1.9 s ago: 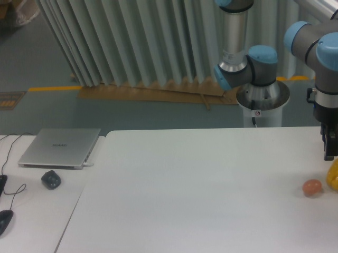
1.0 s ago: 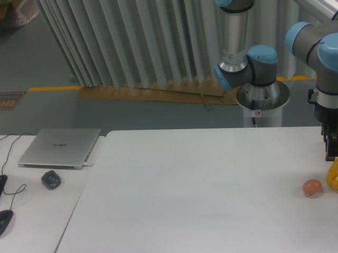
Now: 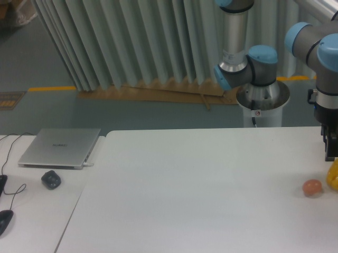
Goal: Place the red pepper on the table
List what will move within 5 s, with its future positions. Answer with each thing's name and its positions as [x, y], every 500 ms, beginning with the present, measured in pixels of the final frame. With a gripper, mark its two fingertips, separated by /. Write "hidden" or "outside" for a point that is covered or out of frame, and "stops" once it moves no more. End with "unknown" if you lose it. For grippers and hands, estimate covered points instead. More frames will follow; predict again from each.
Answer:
gripper: [330, 160]/[325, 136] [329, 161]/[325, 137] [328, 161]/[323, 136] [334, 161]/[327, 138] outside/[335, 138] outside outside outside outside outside outside

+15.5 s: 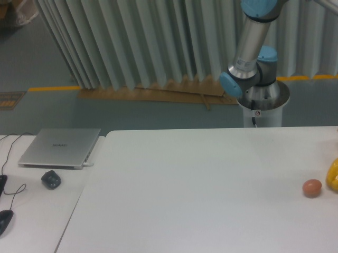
red bell pepper: hidden hidden hidden [319, 163] [295, 183] [286, 195] [289, 197] [292, 200] [295, 205] [296, 217] [296, 217]
black computer mouse: [4, 221] [4, 221] [4, 221] [4, 221] [4, 221] [5, 220] [8, 215] [10, 210] [13, 206] stops
gripper: outside outside outside [319, 168]/[314, 162] [297, 189]/[292, 183] [287, 202]/[283, 195] [291, 204]/[287, 197] [296, 204]/[290, 194] [301, 210]/[286, 188] [303, 210]/[286, 187] [298, 192]/[281, 169]

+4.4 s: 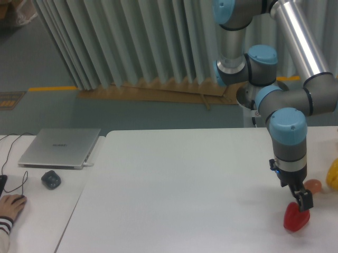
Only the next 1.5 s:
gripper: [302, 210]/[285, 187] [301, 198]/[284, 175] [284, 171]/[269, 149] [276, 158]/[263, 136]

